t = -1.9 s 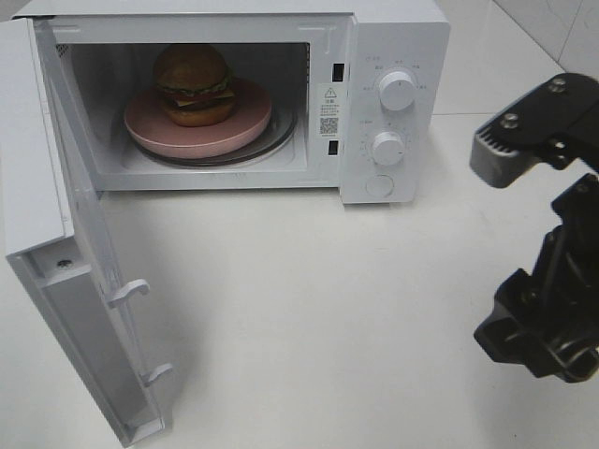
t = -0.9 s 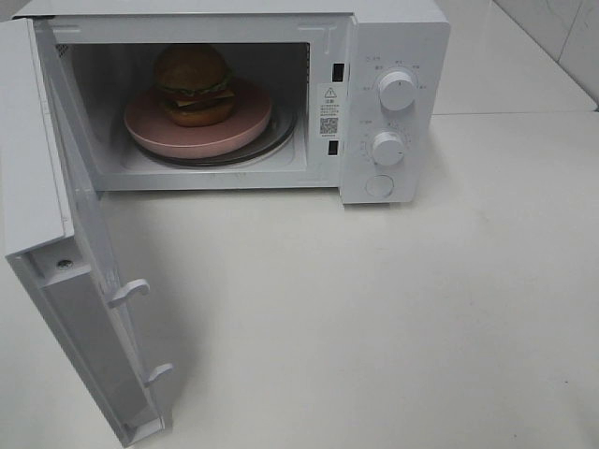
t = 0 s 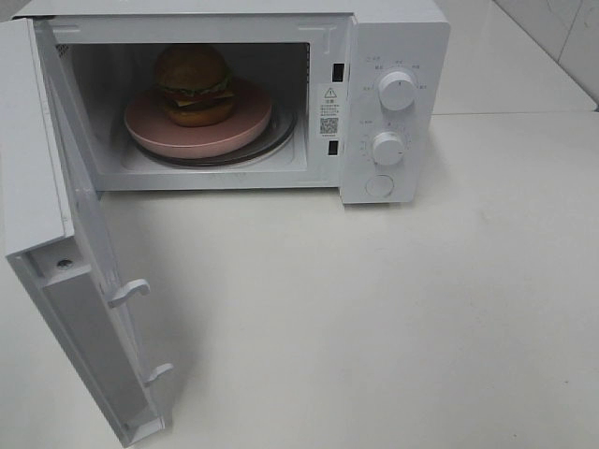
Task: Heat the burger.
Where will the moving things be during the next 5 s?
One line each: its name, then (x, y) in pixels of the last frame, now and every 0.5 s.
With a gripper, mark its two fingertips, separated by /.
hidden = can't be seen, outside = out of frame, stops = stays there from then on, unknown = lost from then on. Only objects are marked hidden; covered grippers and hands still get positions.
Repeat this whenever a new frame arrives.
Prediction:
white microwave door: (71, 223) (71, 223) (71, 223) (71, 223) (71, 223) (71, 223) (71, 223) (71, 223) (71, 223) (76, 221) (99, 213)

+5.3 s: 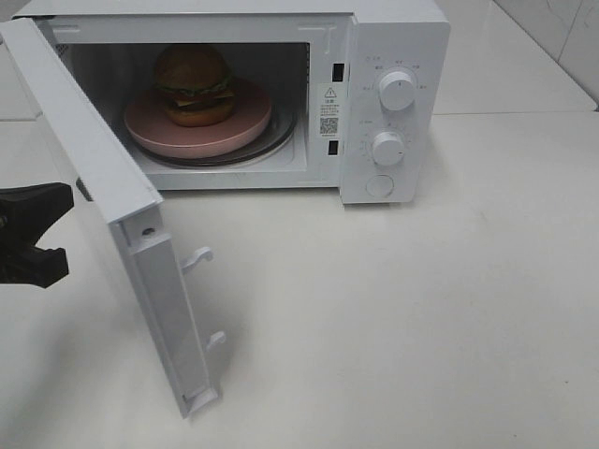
white microwave door: (112, 208) (155, 177) (180, 151) (189, 131) (191, 122) (192, 118) stops
left gripper: (64, 190)/(71, 196) (134, 170)/(142, 176) (195, 145)/(203, 149) (238, 111)/(247, 114) (266, 98)/(275, 101) (289, 102)/(298, 105) (305, 127)/(315, 131) (310, 187)/(325, 193) outside outside outside

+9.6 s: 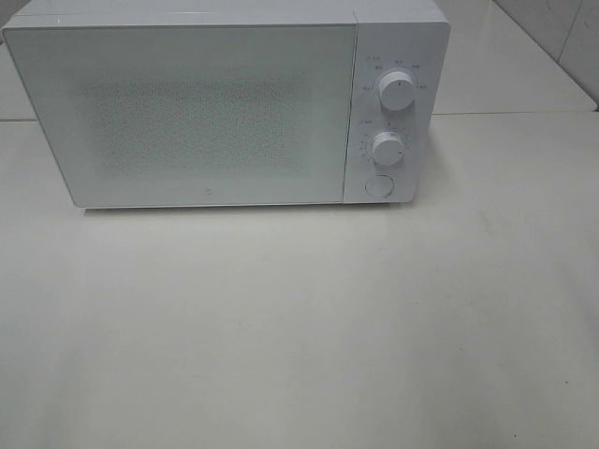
right gripper: outside outside (558, 112)/(597, 109) (534, 141)/(593, 141) (478, 175)/(560, 171) (437, 187)/(526, 183) (417, 191)/(504, 188) (392, 196)/(478, 193) (379, 177)/(458, 175) (371, 155)/(440, 153) (352, 155)/(421, 153)

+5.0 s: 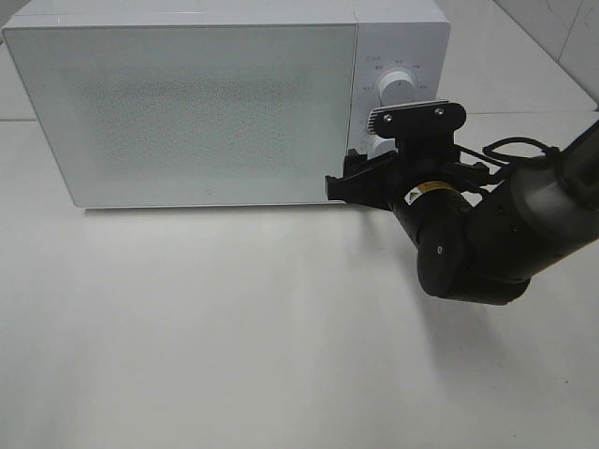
right gripper: (352, 155)/(421, 153) (357, 149)/(423, 149) (361, 145)/(422, 145) (360, 144)/(419, 144) (363, 145)/(413, 145) (367, 145)/(407, 145) (372, 145)/(402, 148) (376, 139)/(397, 156) (381, 134)/(392, 164) (385, 133)/(387, 164) (387, 133)/(383, 165)

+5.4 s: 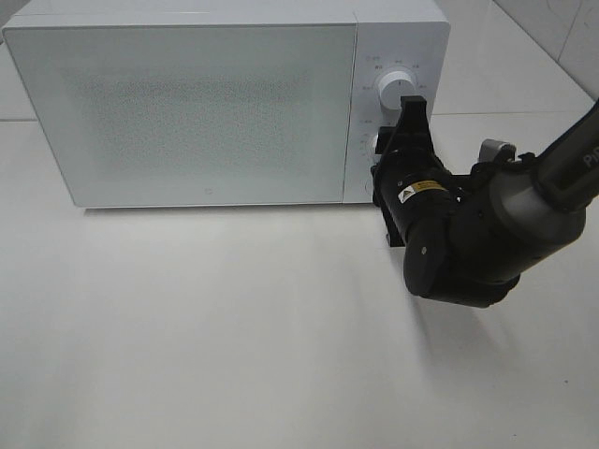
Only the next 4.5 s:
right gripper: (387, 133)/(382, 165) (394, 138)/(395, 183) (402, 144)/(408, 202) (404, 153)/(424, 203) (397, 169)/(445, 176) (389, 184)/(466, 150) outside outside outside outside

